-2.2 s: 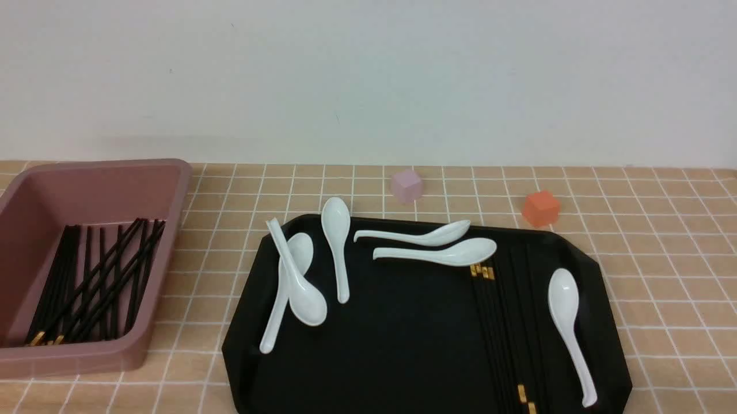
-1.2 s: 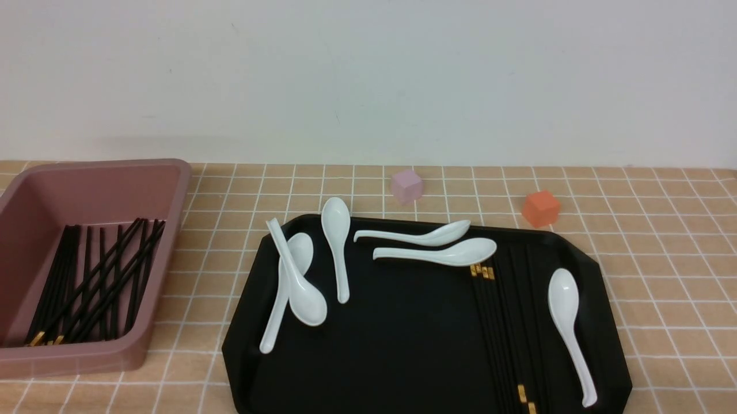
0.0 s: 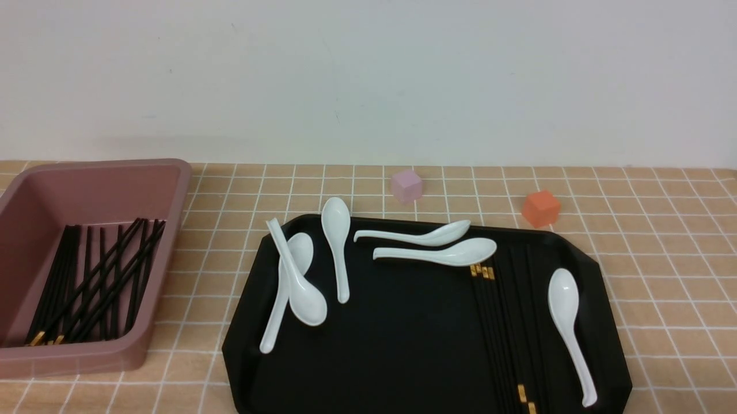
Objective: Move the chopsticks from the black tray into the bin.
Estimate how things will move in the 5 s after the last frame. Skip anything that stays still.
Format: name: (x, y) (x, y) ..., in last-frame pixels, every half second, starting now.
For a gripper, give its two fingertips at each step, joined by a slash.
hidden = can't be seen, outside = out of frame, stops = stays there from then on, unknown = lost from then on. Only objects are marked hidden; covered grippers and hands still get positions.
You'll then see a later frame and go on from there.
robot's right gripper: outside outside outside (548, 408)/(555, 408) (468, 376)/(501, 373) (472, 386)/(506, 382) (464, 382)/(498, 380) (471, 385)/(504, 379) (521, 385)/(551, 376) (515, 411)/(542, 404) (525, 411)/(551, 404)

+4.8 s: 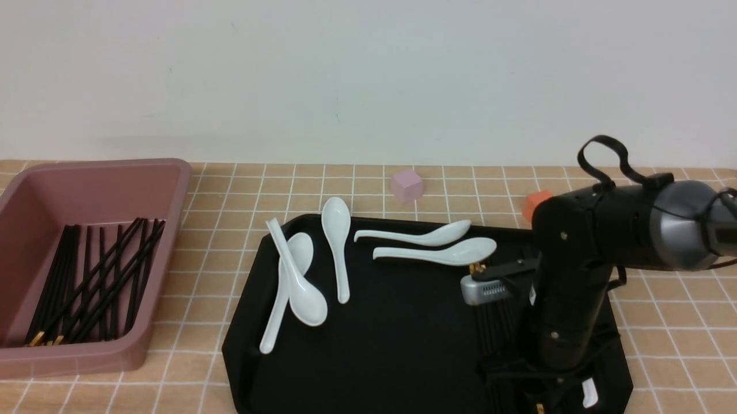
robot's right gripper: (524, 412)/(550, 404) (528, 404)/(554, 396) (532, 400)/(558, 391) (529, 407)/(554, 399) (538, 407)/(557, 399) (520, 407)/(546, 398) (522, 371)/(548, 361) (527, 401)/(554, 392) (515, 398)/(544, 389) stops

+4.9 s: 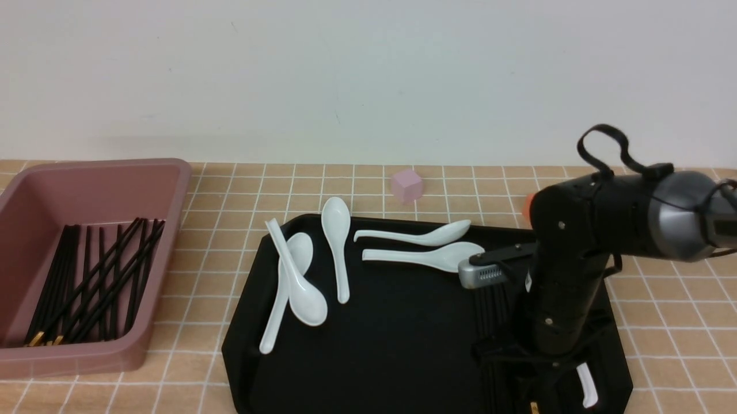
black chopstick with gold band: (509, 321) (509, 321) (509, 321) (509, 321) (509, 321) (502, 323) (494, 325) (496, 324) (497, 322) (494, 321) (490, 319)
black chopstick with gold band: (483, 342) (483, 342) (483, 342) (483, 342) (483, 342) (468, 347) (449, 354) stops
black chopstick with gold band: (493, 343) (493, 343) (493, 343) (493, 343) (493, 343) (482, 343) (469, 344) stops
black chopstick with gold band: (503, 343) (503, 343) (503, 343) (503, 343) (503, 343) (500, 342) (496, 342) (492, 341) (487, 340) stops
white soup spoon: (337, 244) (337, 244) (337, 244) (337, 244) (337, 244) (331, 244) (324, 244) stops
white soup spoon: (431, 256) (431, 256) (431, 256) (431, 256) (431, 256) (410, 264) (385, 273) (388, 271) stops

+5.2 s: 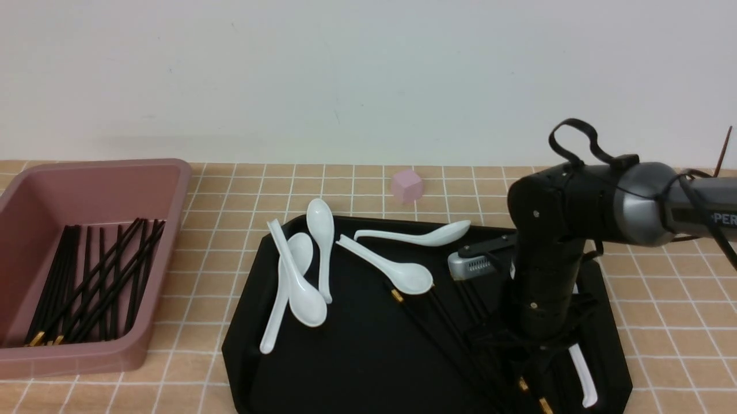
black chopstick with gold band: (488, 319) (395, 240) (301, 161) (207, 83) (105, 143) (89, 280) (97, 283) stops
black chopstick with gold band: (503, 335) (406, 261) (309, 188) (212, 115) (103, 175) (93, 286) (109, 286) (101, 285) stops
robot's right gripper: (510, 381)/(536, 373) (521, 372)/(533, 368) (527, 299)/(540, 296) (210, 167)/(225, 169) (80, 221)/(94, 224) (34, 263)/(77, 268) (169, 197)/(169, 197) (539, 77)/(540, 77) (679, 306)/(680, 304) (725, 304)/(727, 301) outside

